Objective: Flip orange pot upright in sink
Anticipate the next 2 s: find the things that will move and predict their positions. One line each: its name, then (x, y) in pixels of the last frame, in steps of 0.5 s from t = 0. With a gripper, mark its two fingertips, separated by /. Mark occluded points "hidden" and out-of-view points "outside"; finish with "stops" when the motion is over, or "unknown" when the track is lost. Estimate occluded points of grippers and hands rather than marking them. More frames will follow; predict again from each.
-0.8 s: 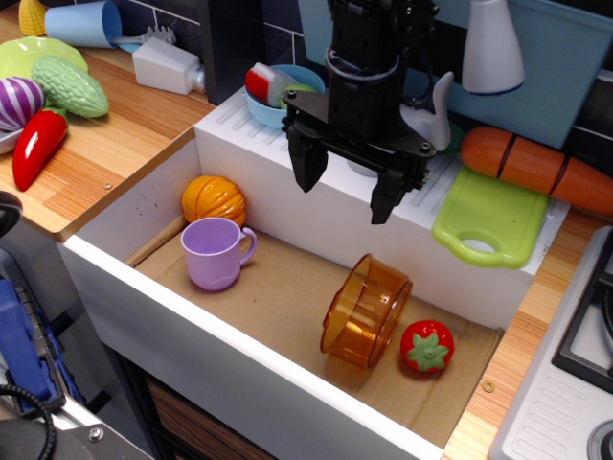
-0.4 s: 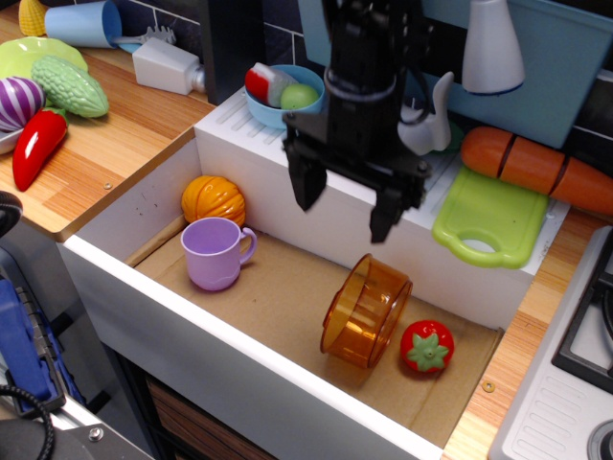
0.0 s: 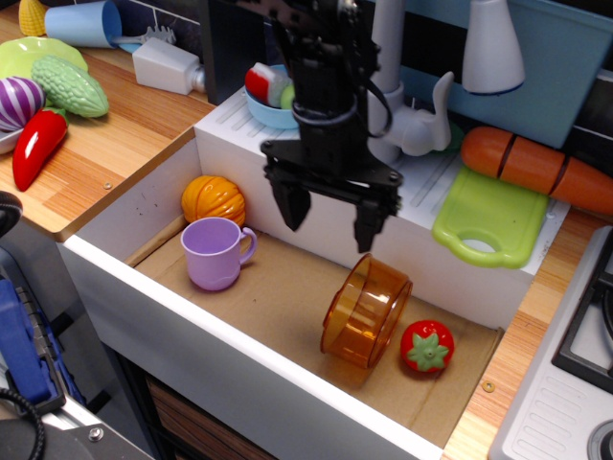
black robot gripper: (294, 230)/(364, 253) (312, 256)/(380, 271) (331, 278)/(398, 283) (369, 293)/(408, 297) (391, 303)/(414, 306)

